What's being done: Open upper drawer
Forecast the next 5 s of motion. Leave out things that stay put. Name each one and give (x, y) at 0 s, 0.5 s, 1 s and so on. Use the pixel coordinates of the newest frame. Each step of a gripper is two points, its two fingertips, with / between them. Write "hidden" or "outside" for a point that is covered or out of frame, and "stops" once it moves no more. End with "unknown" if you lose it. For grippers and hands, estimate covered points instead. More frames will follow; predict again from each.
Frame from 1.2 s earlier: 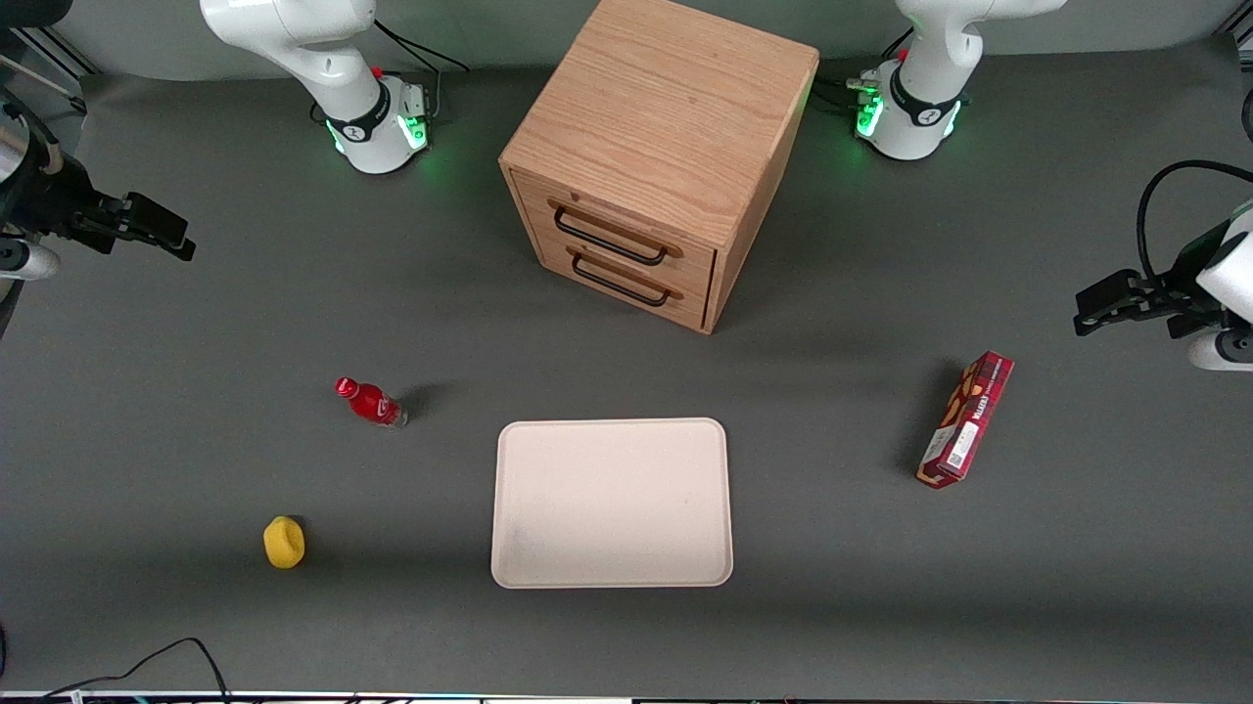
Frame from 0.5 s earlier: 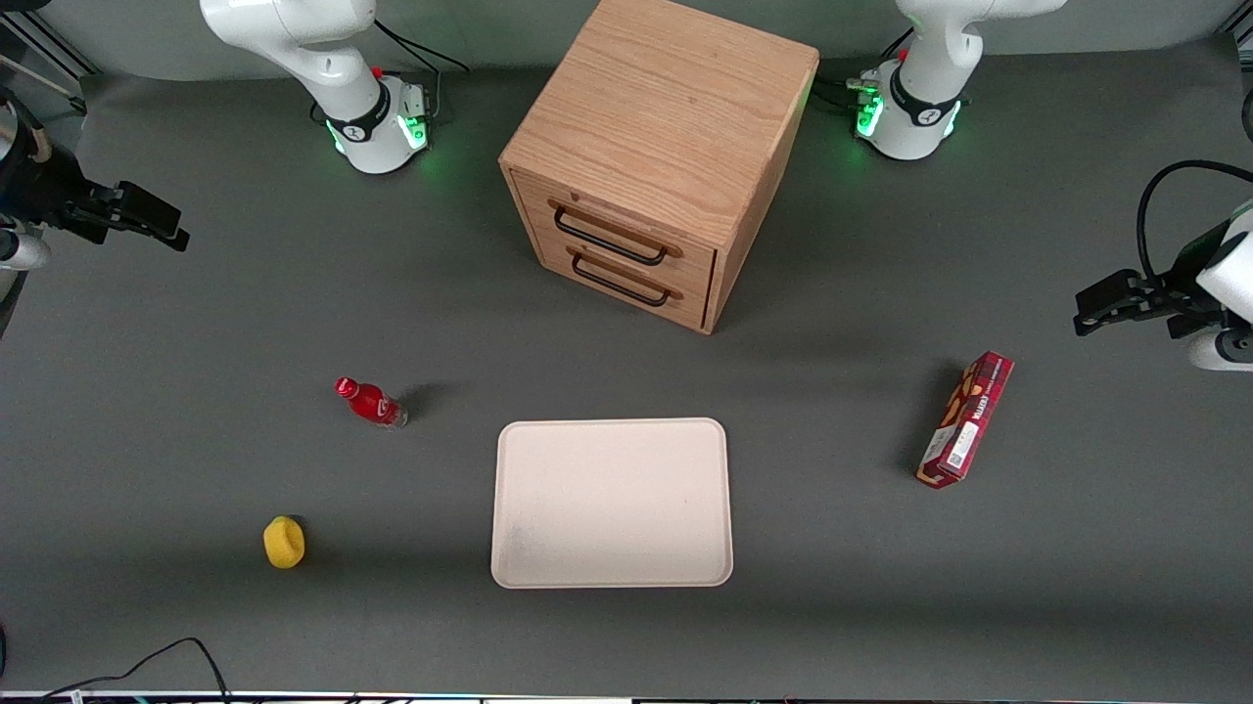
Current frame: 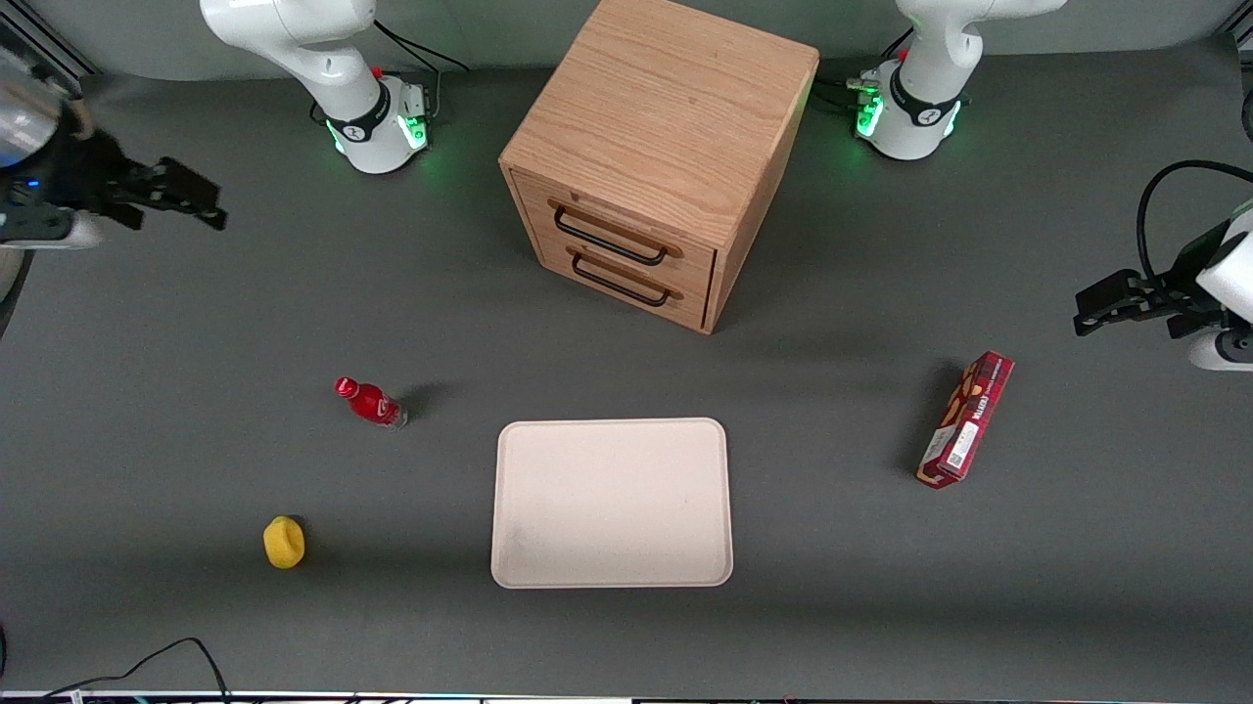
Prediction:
wooden upper drawer with black handle: (644, 162) (644, 162) (644, 162) (644, 162) (644, 162) (641, 169) (628, 193) (609, 229) (592, 265) (573, 303) (570, 309)
gripper: (148, 223)/(225, 223) (358, 205)/(428, 172) (527, 257)/(571, 201) (577, 285)/(607, 227) (588, 295)/(616, 241) (588, 301)/(616, 248) (568, 358)/(599, 307) (547, 383)/(577, 331) (522, 422)/(551, 368) (475, 471)/(504, 411) (430, 450)/(480, 387)

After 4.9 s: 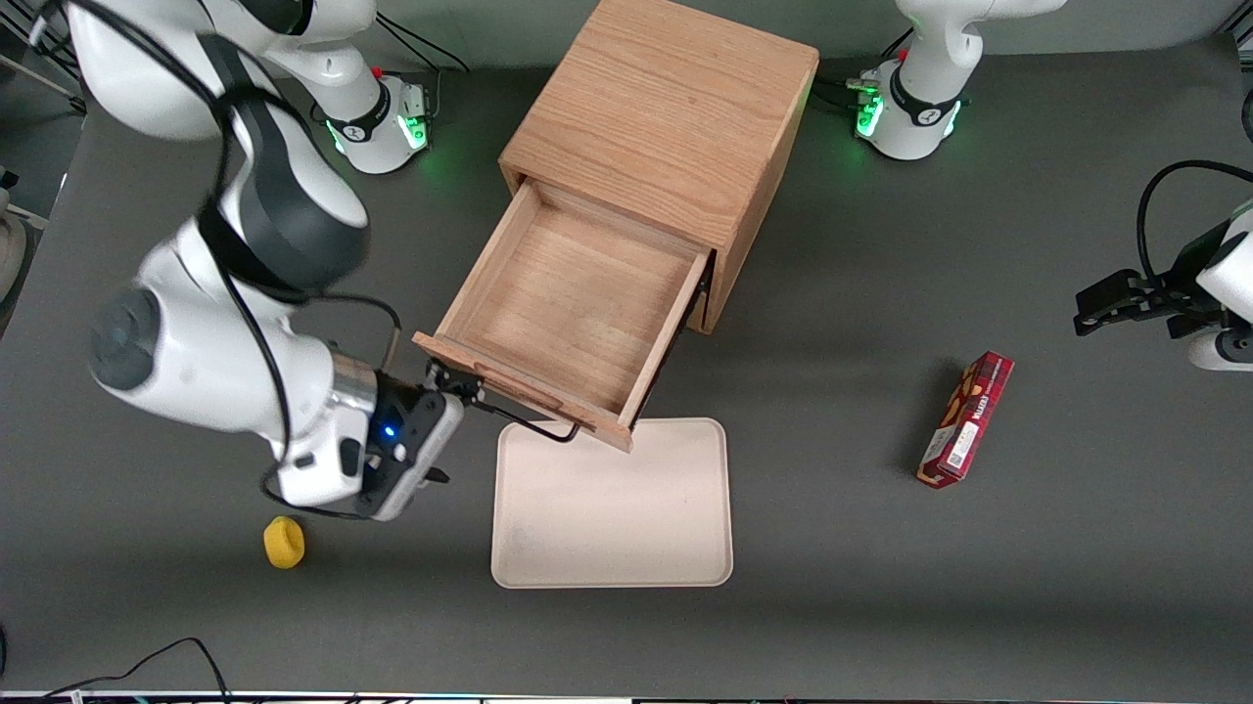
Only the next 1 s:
gripper: (445, 473)/(488, 410) (347, 320)/(419, 281) (219, 279)/(295, 269)

